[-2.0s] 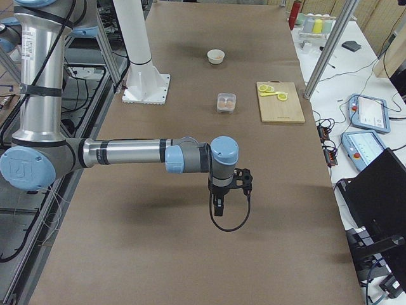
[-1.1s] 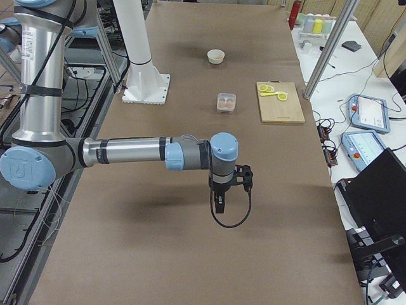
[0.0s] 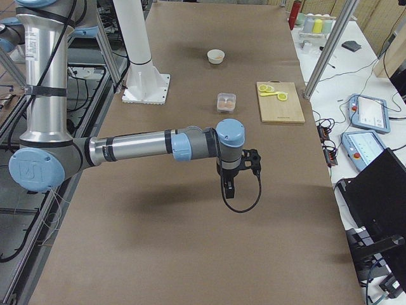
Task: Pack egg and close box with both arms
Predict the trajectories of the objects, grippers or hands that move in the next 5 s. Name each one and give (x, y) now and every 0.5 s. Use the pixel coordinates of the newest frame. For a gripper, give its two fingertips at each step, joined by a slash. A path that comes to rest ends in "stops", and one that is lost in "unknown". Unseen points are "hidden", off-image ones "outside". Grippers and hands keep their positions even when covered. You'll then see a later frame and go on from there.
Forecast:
robot's left gripper: outside (235, 0)/(231, 3) (235, 13)/(234, 17) (230, 31)/(233, 35) (220, 44)/(225, 49) (214, 50)/(220, 55) (213, 53)/(217, 57) (213, 54)/(218, 59) stops
robot's right gripper: (226, 175)/(229, 196) (227, 170)/(232, 189) (230, 163)/(234, 182) stops

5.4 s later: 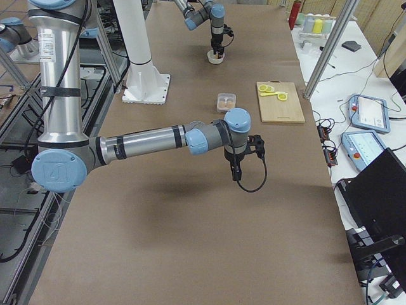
brown egg: (218, 58) (218, 57) (220, 56) (226, 53) (230, 55) (231, 61) (231, 75) (230, 86) (228, 91) (228, 94) (228, 97)
robot's left gripper: (215, 57)/(219, 61) (215, 58)/(218, 61) (216, 57)/(218, 60) (222, 53)/(224, 56) (229, 57)/(229, 59) (229, 64)/(228, 66) (229, 81)/(226, 82) (231, 90)/(227, 91) (228, 95)/(225, 96) stops

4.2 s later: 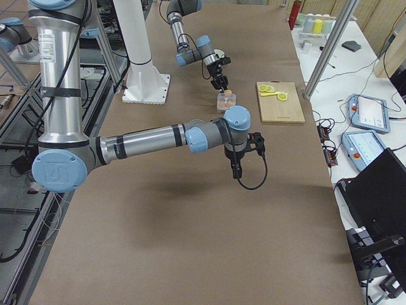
robot's left gripper: (227, 95)/(224, 97) (226, 96)/(222, 98) (226, 96)/(222, 98) (226, 95)/(221, 98) (227, 94)/(220, 97) (227, 92)/(222, 94) (226, 89)/(226, 89) (234, 64)/(234, 64) (243, 33)/(245, 33) (242, 12)/(242, 15) (241, 10)/(240, 13)
robot's right gripper: (232, 159)/(236, 177) (232, 159)/(236, 177) (232, 159)/(236, 177) (232, 159)/(236, 177) (232, 159)/(236, 177) (231, 158)/(236, 177) (233, 150)/(237, 168) (232, 130)/(234, 148) (232, 114)/(232, 130) (224, 102)/(223, 114) (219, 85)/(219, 86)

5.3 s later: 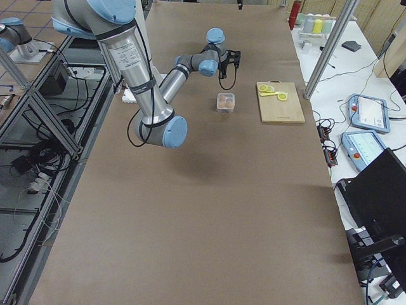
robot's left gripper: (240, 10)/(240, 13) (239, 6)/(238, 8) outside/(233, 2) outside stops
robot's right gripper: (225, 79)/(225, 79) (240, 90)/(240, 95) (251, 113)/(252, 126) (249, 146)/(253, 162) (231, 180)/(234, 200) (229, 193)/(232, 214) stops

